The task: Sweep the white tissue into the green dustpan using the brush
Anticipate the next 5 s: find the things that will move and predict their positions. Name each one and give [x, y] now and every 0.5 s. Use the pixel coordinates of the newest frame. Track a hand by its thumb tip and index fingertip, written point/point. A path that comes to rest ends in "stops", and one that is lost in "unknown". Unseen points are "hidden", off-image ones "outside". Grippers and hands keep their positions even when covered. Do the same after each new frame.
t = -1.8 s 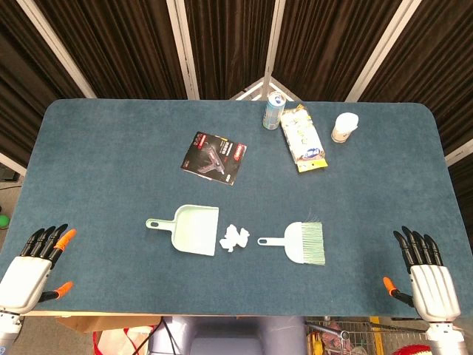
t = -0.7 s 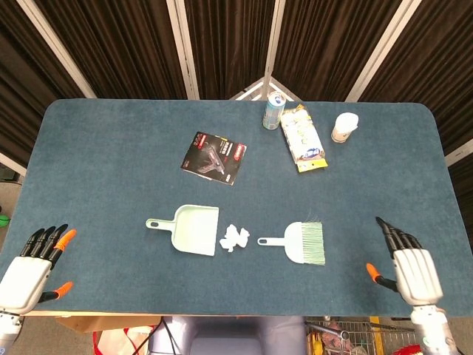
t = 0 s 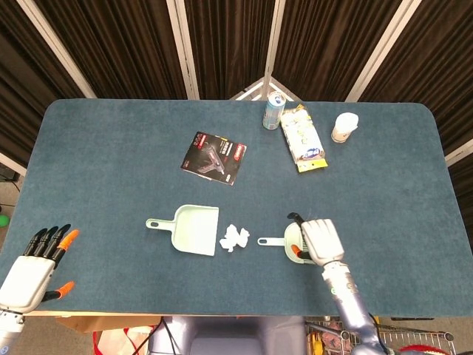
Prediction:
green hand brush: [299, 243] [299, 243] [299, 243] [299, 243] [301, 243] [291, 239] [276, 228] [271, 222] [272, 221] [275, 220] [278, 219]
left robot hand: [73, 283]/[78, 231] [74, 283]/[79, 231] [75, 283]/[81, 231] [75, 283]/[81, 231] [75, 283]/[81, 230] [75, 282]/[81, 229] [76, 282]/[81, 229] [88, 263]/[99, 213] [112, 239]/[122, 203] [142, 239]/[152, 207] [150, 235]/[161, 208]
right robot hand: [293, 246]/[288, 216] [282, 248]/[279, 224] [274, 251]/[273, 228] [274, 250]/[275, 228] [280, 248]/[281, 231] [272, 246]/[273, 229] [264, 234]/[264, 220] [265, 227]/[266, 213] [269, 225]/[270, 211] [272, 224]/[273, 209] [276, 223]/[277, 209]

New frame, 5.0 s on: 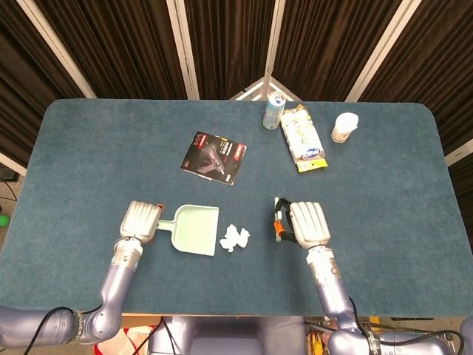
green hand brush: [278, 219] [279, 219] [278, 226] [274, 234] [253, 246] [230, 250] [232, 240] [248, 248] [225, 257] [215, 257] [230, 241]
green dustpan: [191, 229] [192, 233] [193, 234] [197, 236] [205, 238] [209, 239] [210, 239] stops
crumpled white tissue: [234, 238] [234, 238] [234, 238] [234, 238] [228, 241] [215, 245] [208, 246] stops
left robot hand: [150, 235]/[161, 208] [157, 236]/[167, 212] [158, 237]/[168, 212] [162, 238]/[172, 214] [170, 240]/[179, 217] [175, 241]/[184, 217] [175, 241]/[185, 218] [176, 243]/[185, 218] stops
right robot hand: [276, 223]/[277, 209] [277, 222]/[278, 208] [276, 229]/[276, 215] [270, 237]/[271, 223] [245, 248]/[245, 234] [221, 251]/[220, 237] [226, 243]/[226, 229] [242, 248]/[243, 234] [219, 258]/[219, 244] [212, 251]/[213, 238] [227, 240]/[228, 227]

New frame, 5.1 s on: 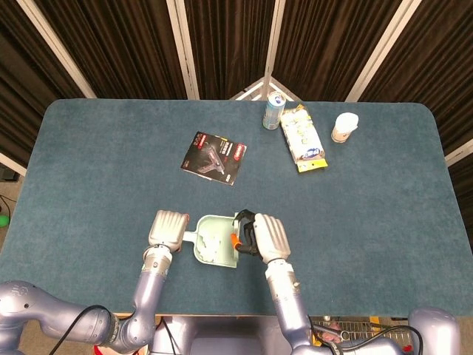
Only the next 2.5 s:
green hand brush: [236, 236] [256, 208] [281, 195] [322, 211] [299, 212] [299, 212]
left robot hand: [178, 245]/[188, 217] [177, 247]/[188, 203] [171, 241]/[181, 192] [152, 245]/[158, 193] [132, 259]/[137, 206] [102, 282]/[106, 229]
right robot hand: [233, 235]/[235, 221] [253, 211]/[255, 199] [282, 195]/[285, 183] [329, 186]/[330, 175] [346, 212]/[350, 174] [358, 256]/[358, 217]

